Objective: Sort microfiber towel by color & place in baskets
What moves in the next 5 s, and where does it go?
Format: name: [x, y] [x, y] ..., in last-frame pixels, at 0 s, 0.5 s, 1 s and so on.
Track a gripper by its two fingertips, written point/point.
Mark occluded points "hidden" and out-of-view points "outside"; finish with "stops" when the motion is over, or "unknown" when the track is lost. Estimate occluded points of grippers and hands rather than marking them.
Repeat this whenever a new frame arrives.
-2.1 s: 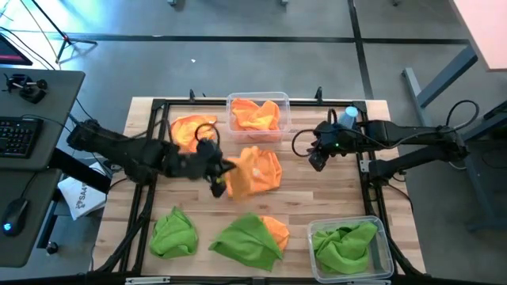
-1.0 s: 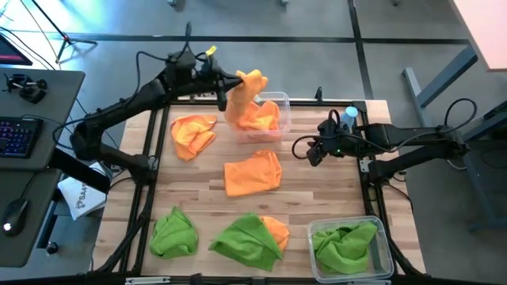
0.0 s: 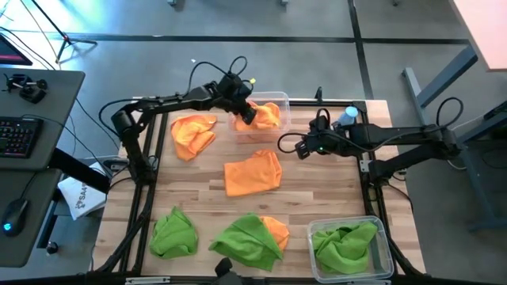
orange microfiber towel: [253, 174] [253, 174] [253, 174] [253, 174] [253, 174] [253, 174] [253, 174] [253, 175] [253, 176] [251, 160] [248, 138]
robot's left gripper: [255, 112]/[255, 112] [259, 114]/[259, 114] [260, 114]/[263, 117] [252, 100]/[255, 103] [239, 125]/[241, 129] [222, 159]/[223, 164] [205, 165]/[205, 170] [201, 164]/[201, 170] [200, 168]/[200, 173] [198, 168]/[197, 173] [195, 157]/[195, 163]
robot's right gripper: [302, 138]/[307, 135] [301, 138]/[307, 135] [301, 138]/[307, 135] [300, 142]/[305, 139] [297, 147]/[301, 143] [277, 155]/[281, 150] [258, 171]/[262, 165] [259, 180]/[264, 173] [263, 183]/[264, 182] [259, 168]/[259, 168] [257, 141]/[257, 141]

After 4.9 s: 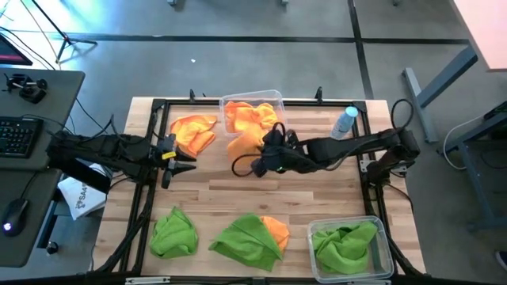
orange microfiber towel: [249, 144] [244, 120] [247, 110] [249, 115] stops
robot's left gripper: [196, 161]/[196, 167] [191, 150]/[191, 156] [191, 146]/[192, 151] [190, 142]/[191, 148] [190, 142]/[191, 147] [190, 144]/[192, 149] [191, 146]/[191, 151] [197, 157]/[198, 163] [195, 175]/[196, 181] [189, 202]/[191, 207] [176, 233]/[178, 239]
robot's right gripper: [259, 147]/[259, 147] [257, 119]/[257, 119] [258, 108]/[258, 108] [253, 114]/[253, 114] [255, 128]/[255, 128] [247, 123]/[251, 121] [253, 114]/[260, 110] [266, 134]/[271, 130] [282, 160]/[283, 159] [277, 187]/[277, 187] [283, 189]/[283, 189]

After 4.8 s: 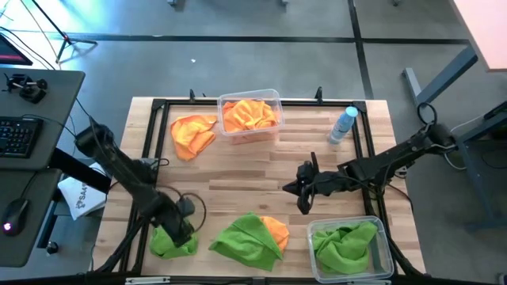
green microfiber towel: [173, 235] [173, 235] [183, 227] [208, 195] [242, 164] [273, 161] [276, 163] [276, 165] [278, 166] [288, 171] [298, 177]
robot's left gripper: [177, 222]/[180, 228] [178, 238]/[181, 242] [184, 232]/[184, 232] [202, 188]/[202, 188] [234, 158]/[234, 158] [273, 161]/[273, 161] [276, 162]/[276, 162] [275, 159]/[277, 164] [275, 163]/[276, 169] [255, 156]/[256, 162] [235, 160]/[236, 165]
robot's right gripper: [283, 189]/[283, 189] [283, 192]/[283, 192] [283, 192]/[283, 192] [280, 190]/[280, 190] [271, 183]/[271, 174] [268, 170]/[270, 156] [269, 166]/[269, 165] [269, 165]/[269, 165] [269, 166]/[269, 165] [272, 167]/[272, 166] [289, 165]/[290, 165]

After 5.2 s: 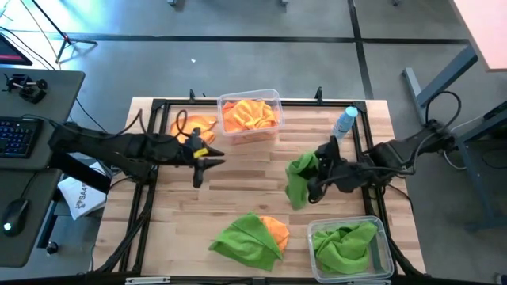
green microfiber towel: [302, 179] [319, 205] [332, 226] [344, 245] [346, 248] [343, 245] [342, 246] stops
robot's left gripper: [225, 156]/[226, 161] [213, 148]/[214, 152] [213, 149]/[214, 153] [213, 144]/[214, 148] stops
robot's right gripper: [297, 171]/[297, 171] [315, 198]/[315, 198] [328, 231]/[328, 231] [360, 264]/[360, 264] [349, 247]/[349, 247] [348, 250]/[348, 250] [341, 247]/[341, 247] [339, 251]/[339, 251] [332, 253]/[333, 253] [334, 251]/[341, 248] [346, 256]/[354, 250]

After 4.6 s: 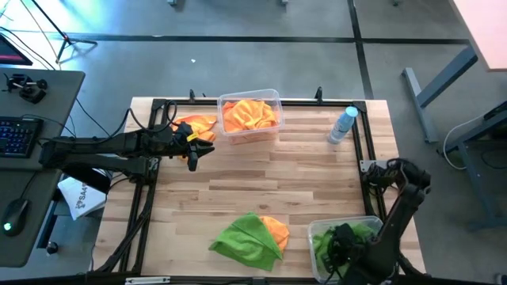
robot's left gripper: [213, 145]/[214, 148] [213, 145]/[214, 149] [213, 145]/[214, 149] [213, 146]/[214, 149] [213, 146]/[214, 149] [213, 146]/[214, 149] [213, 145]/[214, 149] [213, 148]/[214, 152] [213, 145]/[214, 149] [213, 145]/[214, 148] [193, 128]/[197, 130]
robot's right gripper: [337, 249]/[345, 245] [347, 257]/[355, 251] [348, 250]/[348, 249] [340, 252]/[341, 251] [344, 249]/[351, 245] [325, 240]/[333, 233] [295, 203]/[303, 196] [284, 184]/[292, 177] [287, 188]/[289, 184] [290, 170]/[290, 170] [291, 158]/[291, 158]

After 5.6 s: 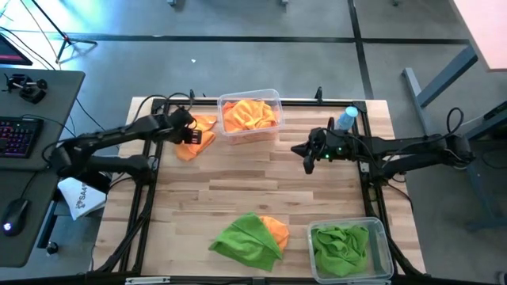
orange microfiber towel: [193, 135] [193, 136] [193, 133] [185, 112] [192, 98] [221, 94] [244, 94] [241, 109] [247, 113] stops
robot's left gripper: [185, 137]/[190, 137] [185, 148]/[189, 149] [190, 141]/[190, 141] [173, 91]/[173, 91] [181, 50]/[181, 50] [226, 36]/[226, 36] [237, 64]/[237, 64] [247, 92]/[247, 92] [253, 122]/[253, 122] [257, 126]/[258, 126] [258, 124]/[262, 125]

